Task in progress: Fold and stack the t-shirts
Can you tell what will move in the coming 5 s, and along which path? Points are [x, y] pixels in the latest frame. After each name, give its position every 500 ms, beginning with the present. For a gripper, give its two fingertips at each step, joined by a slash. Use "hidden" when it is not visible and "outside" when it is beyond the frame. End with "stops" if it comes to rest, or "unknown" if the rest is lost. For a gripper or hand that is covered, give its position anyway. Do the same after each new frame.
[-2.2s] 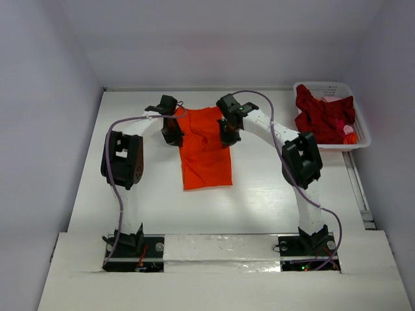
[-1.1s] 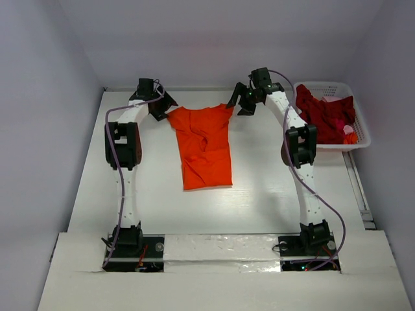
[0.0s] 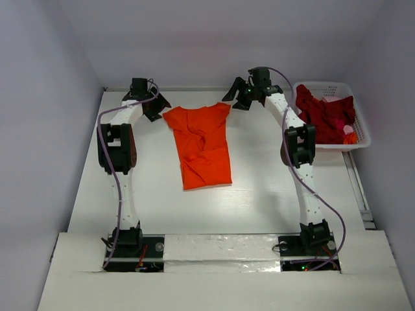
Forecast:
orange t-shirt: [202, 145] [202, 145] [202, 145] [202, 145] [203, 146] [204, 149] [203, 153] [203, 154] [204, 159] [211, 166] [216, 170]
robot's left gripper: [162, 116]/[170, 107] [160, 120]/[166, 115] [186, 121]/[187, 121] [186, 166]/[187, 166] [191, 180]/[192, 180] [194, 189]/[194, 188] [193, 194]/[193, 194] [192, 195]/[193, 195] [190, 200]/[190, 200] [193, 209]/[194, 209] [197, 213]/[197, 213]
robot's right gripper: [222, 101]/[232, 107] [215, 107]/[223, 111] [209, 117]/[209, 117] [221, 168]/[221, 168] [223, 174]/[223, 174] [229, 185]/[229, 185] [230, 179]/[230, 179] [219, 185]/[219, 185] [222, 191]/[222, 191] [230, 201]/[230, 201] [235, 206]/[235, 206]

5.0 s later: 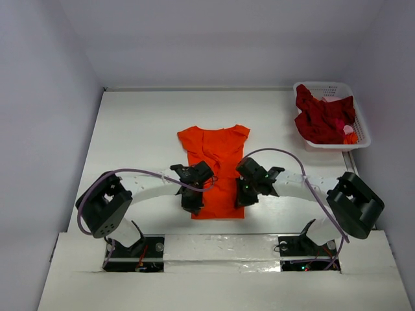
robot's left gripper: [197, 213]/[197, 213] [187, 198]/[205, 198] [178, 148]/[194, 142] [173, 131]/[183, 126] [174, 134]/[183, 129] [175, 135]/[184, 130] [174, 131]/[183, 125] stops
robot's right gripper: [236, 206]/[236, 206] [234, 200]/[250, 200] [239, 140]/[257, 143] [240, 125]/[255, 129] [243, 121]/[256, 126] [242, 122]/[255, 128] [242, 127]/[253, 133] [242, 128]/[251, 132] [243, 134]/[249, 138] [242, 130]/[250, 135] [244, 130]/[249, 132]

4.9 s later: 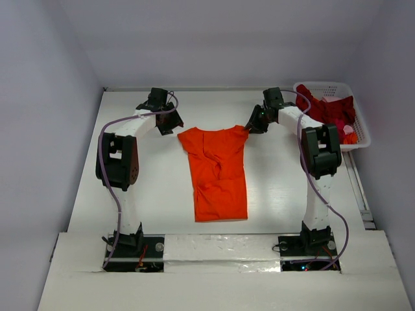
robot's left gripper: [173, 131]/[181, 126] [173, 134]/[181, 129] [174, 139]/[181, 134] [175, 136]/[181, 131] [177, 136]/[183, 131] [178, 137]/[181, 135] [179, 137]/[180, 137] [179, 135]/[180, 134] [178, 129]/[179, 129] [175, 125]/[176, 124] [174, 140]/[175, 140]
robot's right gripper: [244, 130]/[249, 132] [247, 131]/[247, 131] [247, 131]/[247, 131] [247, 131]/[247, 131] [247, 130]/[247, 130] [247, 130]/[247, 130] [246, 130]/[246, 130] [247, 130]/[247, 130] [247, 118]/[247, 118] [246, 134]/[246, 134] [246, 139]/[246, 139]

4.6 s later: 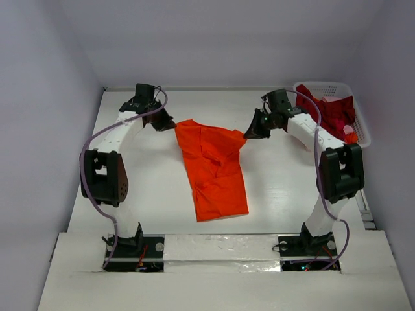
orange t-shirt: [215, 169] [216, 174] [217, 180] [218, 183] [218, 183] [218, 184] [219, 187] [220, 189] [220, 192] [220, 194] [219, 196]
robot's left gripper: [175, 126]/[175, 125] [175, 141]/[176, 141] [180, 151]/[181, 150] [178, 156]/[178, 155] [181, 152]/[182, 152] [182, 147]/[183, 147] [182, 151]/[182, 150] [182, 177]/[183, 176] [182, 197]/[182, 197] [181, 207]/[182, 207] [176, 212]/[191, 204]
robot's right gripper: [244, 137]/[244, 137] [246, 142]/[246, 142] [250, 156]/[250, 156] [252, 161]/[252, 161] [252, 164]/[252, 164] [253, 161]/[253, 161] [255, 166]/[255, 166] [259, 180]/[259, 180] [261, 193]/[261, 193] [260, 196]/[260, 196] [257, 196]/[273, 198]

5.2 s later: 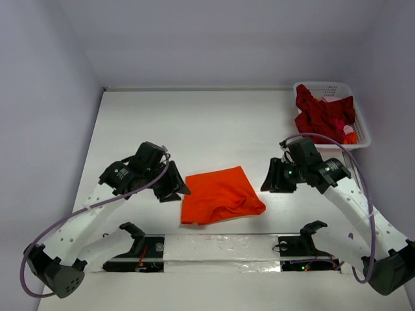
robot's left gripper: [183, 198]/[189, 194] [202, 183]/[202, 183] [205, 182]/[206, 182] [208, 183]/[208, 183] [209, 185]/[209, 185] [209, 186]/[209, 186] [208, 186]/[209, 185] [208, 186]/[209, 186] [208, 186]/[209, 185] [209, 184]/[210, 184] [212, 174]/[213, 174]
robot's right gripper: [260, 190]/[269, 191] [236, 176]/[236, 176] [227, 187]/[227, 187] [224, 201]/[224, 201] [221, 219]/[221, 219] [225, 212]/[225, 212] [236, 196]/[236, 196] [241, 199]/[241, 199] [249, 209]/[249, 209] [252, 216]/[252, 216] [238, 190]/[238, 190]

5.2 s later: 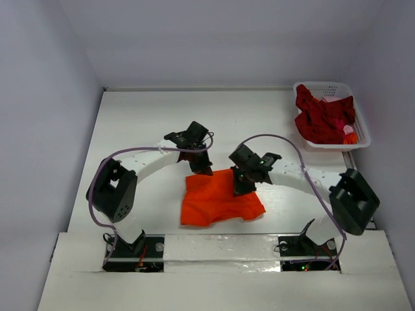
orange t-shirt: [220, 197] [220, 197] [219, 197] [217, 181] [217, 174] [217, 168] [217, 168] [217, 168] [218, 168] [222, 165] [220, 162]
robot's left gripper: [212, 174]/[212, 174] [208, 182]/[209, 182] [204, 184]/[205, 184] [200, 168]/[201, 168] [202, 147]/[203, 146] [198, 144]/[199, 143] [188, 131]/[188, 130] [187, 164]/[187, 164] [190, 162]/[191, 162] [197, 152]/[198, 152] [194, 148]/[195, 148]
robot's right gripper: [234, 195]/[234, 195] [228, 195]/[228, 195] [226, 192]/[226, 192] [228, 177]/[228, 177] [226, 163]/[226, 163] [227, 153]/[227, 153] [228, 144]/[228, 144] [225, 146]/[225, 146] [219, 164]/[219, 164] [218, 162]/[218, 162] [220, 158]/[220, 158]

